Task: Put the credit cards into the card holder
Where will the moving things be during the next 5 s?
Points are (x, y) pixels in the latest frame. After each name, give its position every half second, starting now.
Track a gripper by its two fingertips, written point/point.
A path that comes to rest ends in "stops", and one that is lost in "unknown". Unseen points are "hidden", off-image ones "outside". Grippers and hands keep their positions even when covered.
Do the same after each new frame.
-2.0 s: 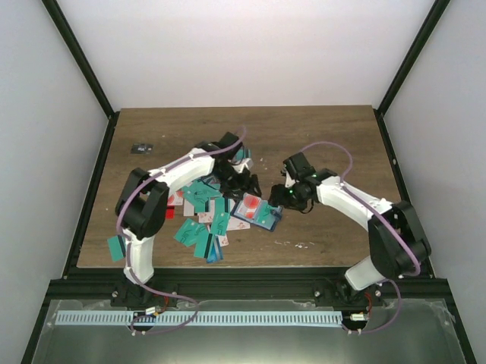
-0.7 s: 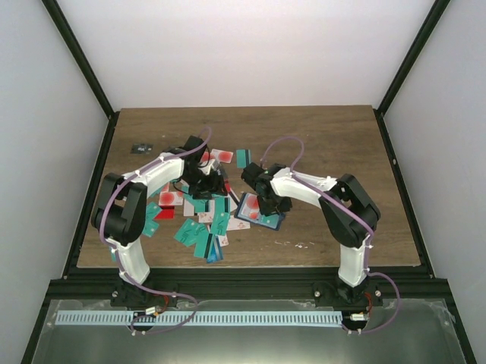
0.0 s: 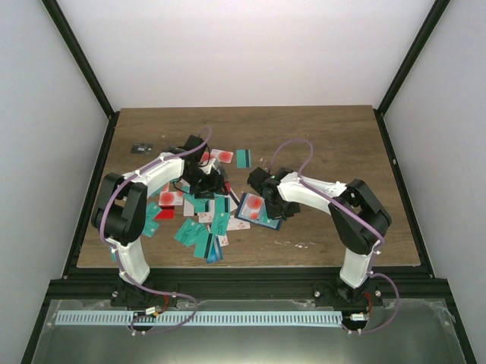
robot's left gripper: (214, 196)/(227, 193) (227, 196)/(238, 193) (234, 205)/(244, 202) (241, 209)/(251, 207) (246, 204)/(255, 201) (261, 201)/(268, 197) (271, 208)/(275, 205) (266, 208)/(266, 208) stops
robot's right gripper: (285, 213)/(287, 213) (292, 219)/(293, 219) (293, 220)/(294, 220) (289, 219)/(290, 219) (287, 218)/(289, 218) (288, 218)/(289, 218) (289, 216)/(290, 216) (289, 215)/(290, 215) (282, 207)/(283, 207) (272, 211)/(275, 212) (265, 208)/(272, 210)

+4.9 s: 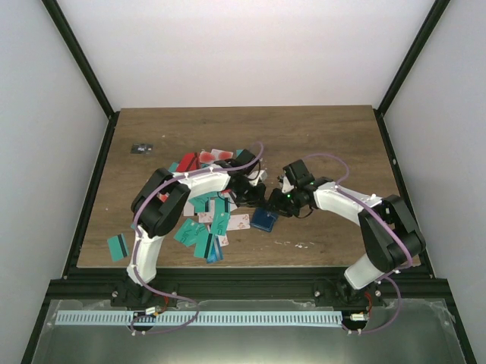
robot's left gripper: (265, 206)/(265, 206) (266, 207)/(266, 207) (266, 208)/(266, 208) (266, 209)/(266, 209) (266, 209)/(267, 209) (266, 209)/(266, 209) (266, 210)/(266, 210) (264, 209)/(264, 209) (259, 191)/(263, 190) (246, 212)/(255, 212) (255, 221)/(261, 221)
robot's right gripper: (265, 208)/(272, 210) (269, 212)/(272, 214) (268, 214)/(268, 214) (264, 214)/(264, 214) (263, 215)/(264, 216) (264, 216)/(264, 216) (265, 217)/(265, 217) (268, 211)/(268, 211) (272, 194)/(275, 196) (272, 219)/(279, 222) (273, 213)/(278, 215)

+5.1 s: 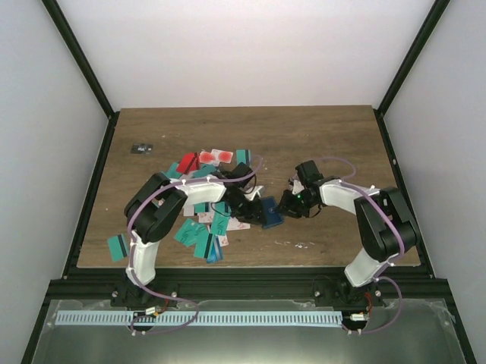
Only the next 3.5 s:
robot's left gripper: (259, 223)/(265, 223) (256, 212)/(266, 213) (188, 158)/(213, 157) (141, 176)/(170, 174) (137, 182)/(165, 180) (134, 173)/(160, 170) (137, 167)/(163, 165) (137, 167)/(163, 165)
robot's right gripper: (277, 211)/(282, 213) (282, 200)/(291, 203) (297, 151)/(324, 158) (314, 163)/(345, 167) (311, 184)/(339, 183) (320, 171)/(348, 170) (316, 169)/(343, 166) (316, 169)/(343, 166)

